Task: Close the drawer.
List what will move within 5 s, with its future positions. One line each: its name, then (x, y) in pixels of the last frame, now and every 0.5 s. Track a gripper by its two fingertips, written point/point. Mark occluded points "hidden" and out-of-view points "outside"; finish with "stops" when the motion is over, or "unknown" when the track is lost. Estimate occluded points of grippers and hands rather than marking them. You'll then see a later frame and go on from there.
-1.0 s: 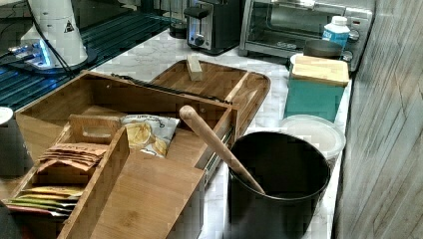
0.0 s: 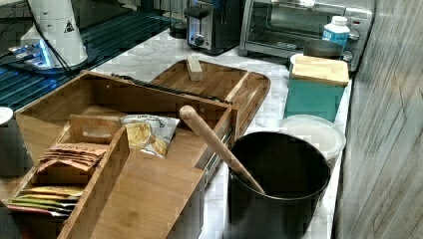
wooden drawer with black handle: (134, 124) (134, 124) (134, 124) (130, 128) (127, 132) (123, 137) (108, 153) (91, 172) (81, 184) stops
bag of potato chips: (147, 135) (147, 135) (147, 135) (143, 138) (140, 142) (137, 146) hidden hidden hidden hidden hidden
black robot gripper: outside outside (194, 79)/(196, 75) (184, 87)/(186, 83) (175, 95)/(177, 91) (165, 103)/(168, 99) (154, 122)/(157, 118) (143, 143)/(146, 140) (137, 157)/(140, 153) stops

